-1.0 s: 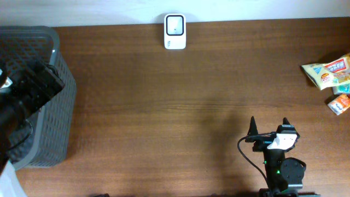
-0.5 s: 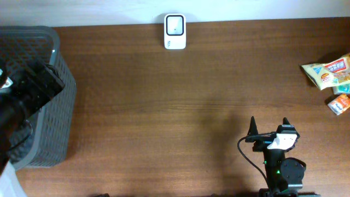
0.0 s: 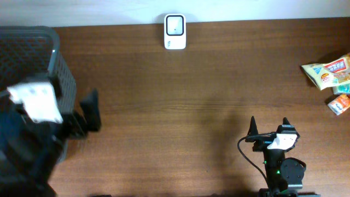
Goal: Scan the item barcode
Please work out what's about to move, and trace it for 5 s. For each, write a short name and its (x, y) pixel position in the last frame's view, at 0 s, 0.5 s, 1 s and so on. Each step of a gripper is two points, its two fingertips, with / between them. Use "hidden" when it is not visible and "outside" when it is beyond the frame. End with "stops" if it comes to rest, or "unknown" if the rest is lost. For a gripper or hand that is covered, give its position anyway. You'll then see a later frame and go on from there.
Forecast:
robot's left gripper: (51, 91)/(93, 89) (89, 105)/(123, 114) (86, 116)/(119, 120) (82, 121)/(113, 119) (85, 127)/(114, 124) stops

